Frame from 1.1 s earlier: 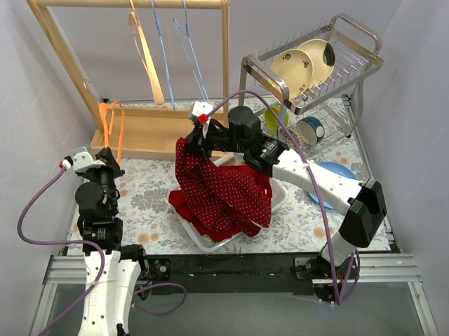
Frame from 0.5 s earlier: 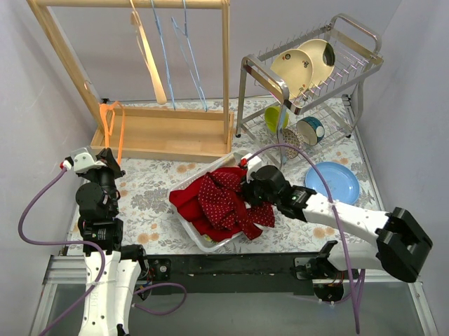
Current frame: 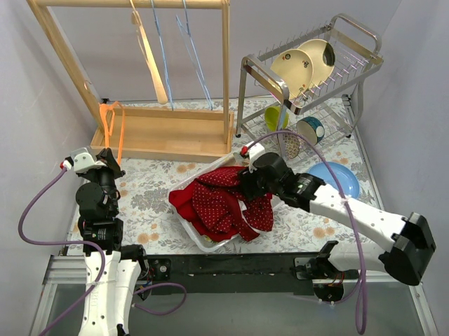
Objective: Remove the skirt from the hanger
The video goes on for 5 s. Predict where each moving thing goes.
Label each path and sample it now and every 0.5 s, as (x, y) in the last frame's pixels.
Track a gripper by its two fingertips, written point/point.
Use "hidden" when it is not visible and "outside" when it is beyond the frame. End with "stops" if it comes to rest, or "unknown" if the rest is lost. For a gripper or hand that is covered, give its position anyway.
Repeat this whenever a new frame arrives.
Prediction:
orange plastic hanger: (112, 127) (112, 127) (112, 127) (112, 127) (113, 127) (115, 118) (111, 88) (102, 59) (106, 48) (113, 49) (108, 55)
robot's left gripper: (106, 148)/(108, 148) (106, 148)/(108, 148) (106, 149)/(108, 148) (106, 149)/(108, 148) (107, 149)/(109, 148) (110, 146)/(112, 145) (108, 114)/(110, 114) (95, 84)/(97, 84) (102, 75)/(105, 74) (98, 102)/(130, 100) (136, 145)/(161, 154)
robot's right gripper: (241, 188)/(254, 180) (230, 167)/(238, 161) (224, 191)/(227, 189) (231, 175)/(242, 167) (246, 210)/(255, 202) (238, 203)/(248, 197) (241, 191)/(259, 176) (255, 183)/(273, 166) (254, 183)/(272, 166) (262, 178)/(284, 170) (275, 175)/(298, 168)

